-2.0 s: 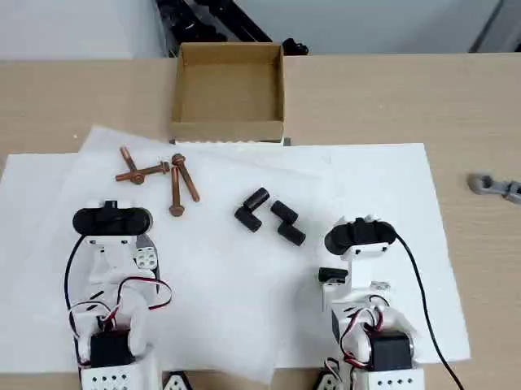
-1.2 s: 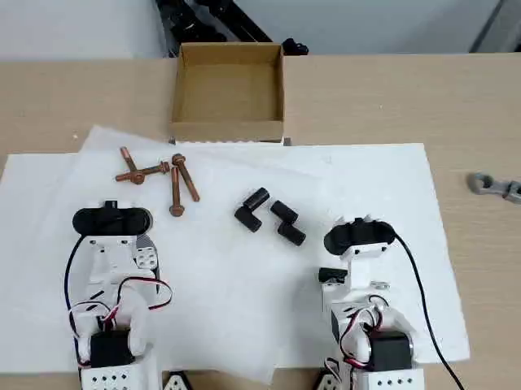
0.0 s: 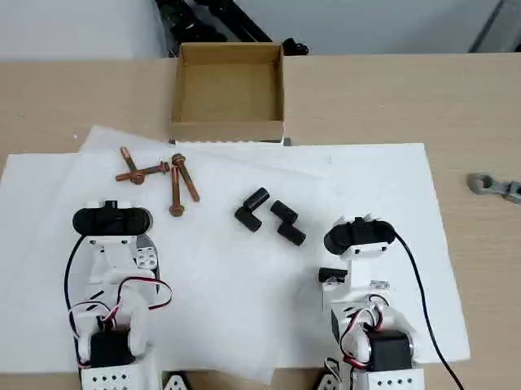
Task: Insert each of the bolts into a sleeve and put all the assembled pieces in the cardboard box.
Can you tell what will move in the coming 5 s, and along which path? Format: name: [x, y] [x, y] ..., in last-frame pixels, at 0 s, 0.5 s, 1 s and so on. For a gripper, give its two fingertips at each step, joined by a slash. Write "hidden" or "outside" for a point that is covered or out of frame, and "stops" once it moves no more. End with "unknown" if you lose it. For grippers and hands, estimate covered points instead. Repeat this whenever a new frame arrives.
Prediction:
black sleeve: [333, 275] [333, 280] [332, 284] stops
left gripper: [118, 213]/[125, 213] [103, 214]/[111, 213] [89, 214]/[98, 213] [87, 218]/[97, 213] [93, 223]/[105, 212] [98, 227]/[112, 210] [98, 228]/[113, 204] [95, 232]/[108, 210] [102, 232]/[118, 210] [104, 234]/[124, 210] [108, 221]/[121, 208]
right gripper: [342, 265]/[349, 263] [343, 261]/[351, 260] [344, 257]/[352, 256] [329, 250]/[338, 248] [304, 240]/[313, 237] [284, 232]/[293, 227] stops

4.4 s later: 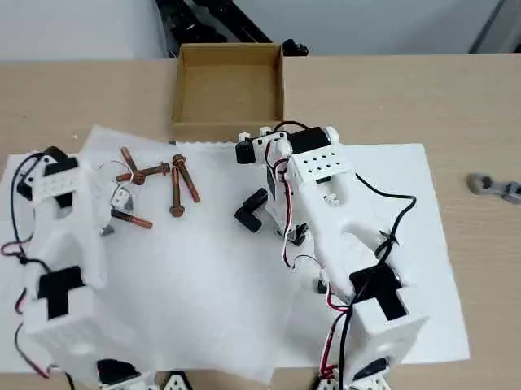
copper bolt: [127, 218] [127, 218] [117, 216] [87, 197] [79, 201] [82, 214] [83, 219] [83, 219] [83, 219] [83, 219] [77, 210]
black sleeve: [332, 286] [332, 286] [332, 287] [332, 287] [332, 287] hidden hidden hidden hidden hidden [353, 190]
left gripper: [103, 236]/[125, 210] [109, 221]/[122, 209] [104, 215]/[117, 206] [77, 198]/[93, 192] [70, 206]/[87, 201] [73, 218]/[91, 214] [73, 223]/[92, 219] [73, 223]/[92, 219] [73, 223]/[92, 219] [73, 223]/[92, 219] [66, 210]/[86, 206]
right gripper: [284, 232]/[293, 227] [284, 232]/[293, 227] [288, 223]/[297, 218] [317, 254]/[328, 242] [335, 284]/[345, 260] [331, 292]/[340, 265] [328, 297]/[335, 268] [327, 301]/[332, 272] [328, 297]/[331, 279] [328, 290]/[333, 274] [341, 210]/[358, 196]

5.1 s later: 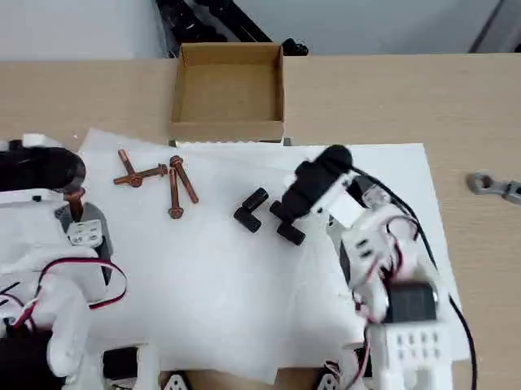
copper bolt: [77, 208] [91, 176] [147, 136] [181, 134] [221, 130] [266, 127] [256, 136] [263, 152] [256, 159] [256, 179] [265, 193]
black sleeve: [353, 190] [308, 180] [255, 180] [261, 193] [265, 205] [263, 214] [262, 214] hidden hidden hidden hidden
left gripper: [65, 208]/[85, 204] [80, 176]/[99, 172] [139, 133]/[159, 132] [172, 130]/[196, 130] [211, 126]/[237, 127] [257, 125]/[281, 124] [248, 133]/[271, 136] [254, 151]/[278, 155] [248, 158]/[269, 161] [249, 179]/[272, 178] [254, 184]/[286, 194]
right gripper: [344, 197]/[361, 184] [294, 174]/[317, 168] [241, 176]/[263, 169] [247, 190]/[268, 178] [252, 204]/[272, 188] [251, 218]/[273, 195] [251, 217]/[270, 194] [254, 220]/[274, 197] [252, 219]/[272, 197] [253, 217]/[273, 194] [254, 217]/[276, 200]

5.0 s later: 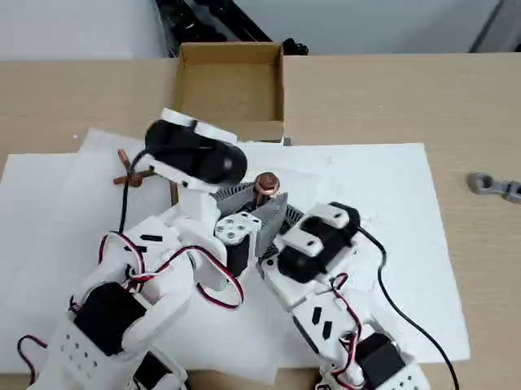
copper bolt: [265, 193] [252, 197] [255, 133] [242, 74] [248, 79] hidden hidden [260, 100] stops
black sleeve: hidden [253, 201] [256, 138] [242, 76] [248, 79] hidden hidden [259, 102] stops
left gripper: [254, 184]/[286, 194] [224, 188]/[262, 197] [137, 163]/[162, 163] [70, 184]/[96, 182] [61, 201]/[87, 200] [67, 208]/[94, 206] [79, 184]/[106, 176] [97, 187]/[124, 176] [115, 176]/[145, 165] [115, 174]/[139, 164] [118, 174]/[144, 165]
right gripper: [254, 217]/[276, 200] [243, 204]/[262, 186] [241, 132]/[265, 127] [230, 73]/[251, 67] [239, 79]/[257, 75] [244, 93]/[267, 87] [251, 100]/[276, 95] [265, 124]/[288, 121] [269, 133]/[292, 130] stops

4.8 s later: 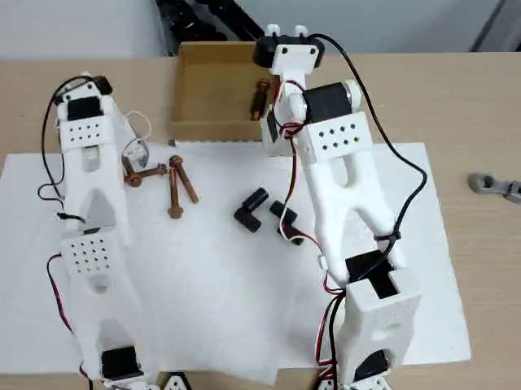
copper bolt: [129, 168] [129, 170] [126, 175] [124, 183] [122, 213] [123, 231] [125, 230] [125, 230] [133, 231] [123, 224] [107, 214]
left gripper: [118, 173]/[144, 163] [119, 175]/[145, 167] [117, 172]/[131, 165] [114, 168]/[127, 165] [114, 208]/[127, 208] [114, 223]/[129, 223] [113, 216]/[137, 215] [116, 227]/[147, 227] [126, 226]/[146, 228] [116, 220]/[132, 221] [100, 212]/[115, 213]
right gripper: [269, 134]/[292, 131] [269, 134]/[292, 131] [269, 134]/[292, 131] [271, 134]/[294, 131] [270, 134]/[293, 131] [270, 135]/[293, 132] [280, 162]/[303, 158] [294, 206]/[318, 201] [295, 209]/[319, 204] [287, 213]/[311, 206] [278, 217]/[300, 209]

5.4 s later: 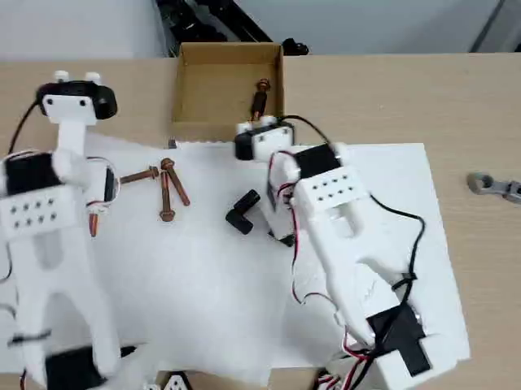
copper bolt: [94, 207] [88, 215] [91, 224] [92, 227] [94, 230] [94, 230] [94, 229] [93, 222] [93, 216] [111, 186] [155, 136]
black sleeve: [239, 222] hidden hidden hidden hidden hidden hidden hidden [231, 197] [253, 223] [253, 230]
black sleeve: [247, 202] hidden hidden hidden hidden hidden hidden hidden hidden [239, 215] [239, 215]
left gripper: [87, 206]/[102, 206] [81, 212]/[96, 212] [83, 220]/[99, 220] [84, 223]/[100, 223] [85, 225]/[102, 225] [85, 225]/[102, 225] [85, 224]/[102, 224] [85, 218]/[101, 217] [84, 212]/[101, 210] [101, 182]/[119, 179] [145, 132]/[164, 132]
right gripper: [270, 221]/[291, 211] [235, 226]/[256, 211] [228, 229]/[250, 213] [221, 236]/[245, 216] [218, 241]/[243, 217] [222, 242]/[242, 221] [225, 237]/[240, 226] [225, 225]/[242, 213] [224, 214]/[244, 201] [246, 234]/[266, 218] [241, 237]/[266, 221]

